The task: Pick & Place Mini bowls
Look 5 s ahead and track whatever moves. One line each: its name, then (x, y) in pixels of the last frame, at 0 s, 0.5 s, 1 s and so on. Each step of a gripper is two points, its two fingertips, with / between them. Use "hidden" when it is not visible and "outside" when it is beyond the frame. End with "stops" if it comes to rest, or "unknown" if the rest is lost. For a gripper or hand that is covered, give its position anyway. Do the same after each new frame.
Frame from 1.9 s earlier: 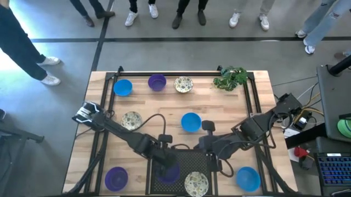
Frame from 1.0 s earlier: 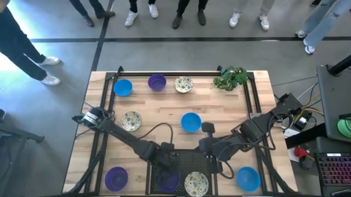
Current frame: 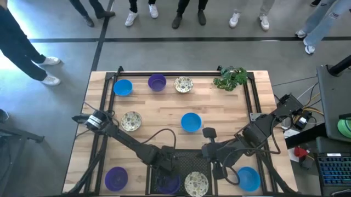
robot's left gripper: (171, 170)/(171, 170) (171, 170)/(171, 170) (172, 169)/(171, 171) (174, 168)/(173, 171) (176, 158)/(175, 161) (171, 136)/(171, 140) (163, 125)/(163, 129) (160, 123)/(160, 127) (160, 123)/(160, 127) (160, 123)/(160, 127) (160, 118)/(160, 121)
robot's right gripper: (197, 157)/(197, 157) (197, 157)/(197, 157) (197, 157)/(197, 157) (197, 157)/(197, 157) (201, 146)/(201, 146) (201, 124)/(201, 124) (201, 112)/(201, 112) (200, 108)/(203, 106) (198, 115)/(200, 113) (199, 117)/(201, 115) (198, 118)/(201, 117)

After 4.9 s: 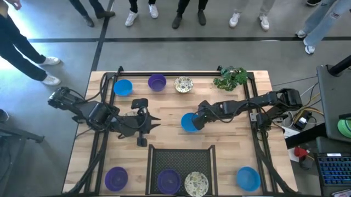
blue bowl: (191, 122) (192, 124) (191, 126) (185, 132) (183, 149) (182, 159) (183, 161) stops
robot's left gripper: (160, 119)/(160, 123) (160, 118)/(160, 121) (160, 118)/(160, 121) (160, 118)/(160, 121) (160, 118)/(160, 121) (160, 118)/(160, 121) (160, 118)/(160, 121) (160, 118)/(160, 121) (160, 118)/(160, 121) (157, 117)/(157, 121) (150, 107)/(151, 111)
robot's right gripper: (198, 118)/(200, 117) (197, 121)/(199, 120) (197, 121)/(197, 121) (189, 124)/(189, 124) (187, 141)/(187, 141) (185, 151)/(185, 151) (186, 152)/(186, 152) (185, 154)/(186, 152) (184, 156)/(185, 152) (182, 149)/(183, 146) (183, 138)/(184, 136)

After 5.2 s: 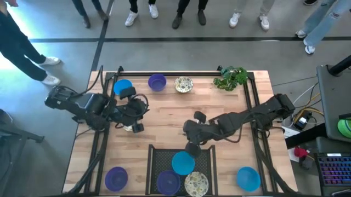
robot's left gripper: (148, 105)/(149, 109) (146, 100)/(147, 103) (145, 88)/(146, 90) (153, 82)/(154, 84) (150, 88)/(150, 90) (148, 87)/(148, 89) (149, 85)/(149, 87) (151, 86)/(151, 88) (151, 85)/(151, 87) (152, 88)/(152, 90) (151, 87)/(151, 87)
robot's right gripper: (184, 134)/(184, 132) (186, 127)/(187, 125) (188, 123)/(189, 121) (191, 116)/(192, 114) (193, 115)/(194, 114) (193, 115)/(194, 114) (194, 105)/(196, 104) (195, 98)/(196, 97) (192, 89)/(193, 87) stops

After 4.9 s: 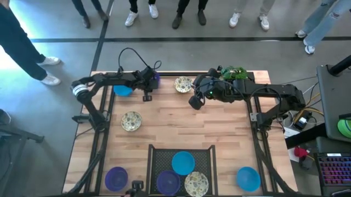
purple bowl: (151, 80) (152, 78) (153, 78) (157, 86) (161, 88) (167, 88) (168, 89) (168, 90) stops
robot's left gripper: (151, 87)/(152, 87) (148, 82)/(148, 82) (153, 88)/(153, 88) (156, 94)/(156, 94) (159, 94)/(159, 94) (165, 94)/(165, 94) (165, 96)/(165, 96) stops
robot's right gripper: (191, 86)/(192, 85) (191, 86)/(192, 84) (183, 95)/(185, 89) (176, 97)/(178, 90) (175, 94)/(178, 87) (176, 92)/(180, 86) (177, 88)/(181, 83) (177, 89)/(181, 84) (178, 88)/(180, 85) stops

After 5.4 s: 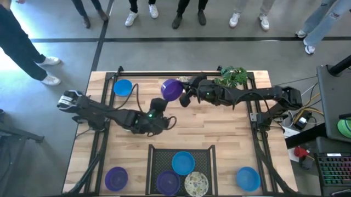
purple bowl: (172, 90) (177, 94) (177, 109) (174, 132) (171, 153) (170, 166) (169, 172) (169, 176) (169, 180) stops
robot's left gripper: (167, 100)/(166, 102) (161, 97)/(161, 100) (147, 86)/(149, 90) (147, 93)/(148, 97) (149, 103)/(149, 107) (149, 111)/(148, 115) (148, 113)/(147, 117) (148, 116)/(147, 120) (148, 118)/(147, 123) (148, 118)/(147, 123) (146, 121)/(145, 125)
robot's right gripper: (180, 83)/(180, 83) (184, 82)/(184, 82) (185, 99)/(185, 98) (181, 123)/(181, 123) (173, 145)/(173, 145) (173, 156)/(173, 156) (173, 162)/(173, 162) (172, 167)/(172, 167) (173, 170)/(173, 169) (174, 172)/(174, 172) (174, 172)/(174, 172)

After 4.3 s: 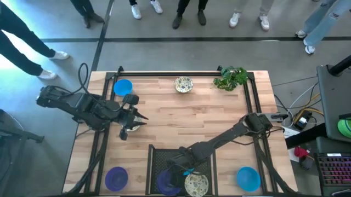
robot's left gripper: (148, 118)/(147, 123) (148, 119)/(146, 123) (145, 125)/(144, 129) (145, 125)/(143, 129) (146, 124)/(144, 128) (145, 121)/(144, 125) (145, 121)/(144, 125) (146, 121)/(144, 125) (148, 121)/(147, 125) (150, 121)/(149, 125) (151, 121)/(150, 125)
robot's right gripper: (174, 171)/(174, 171) (174, 172)/(174, 172) (174, 172)/(174, 171) (173, 173)/(175, 169) (173, 168)/(174, 164) (178, 143)/(179, 140) (194, 134)/(194, 134) (213, 138)/(213, 138) (232, 161)/(232, 161) (243, 172)/(243, 172) (240, 175)/(242, 175)

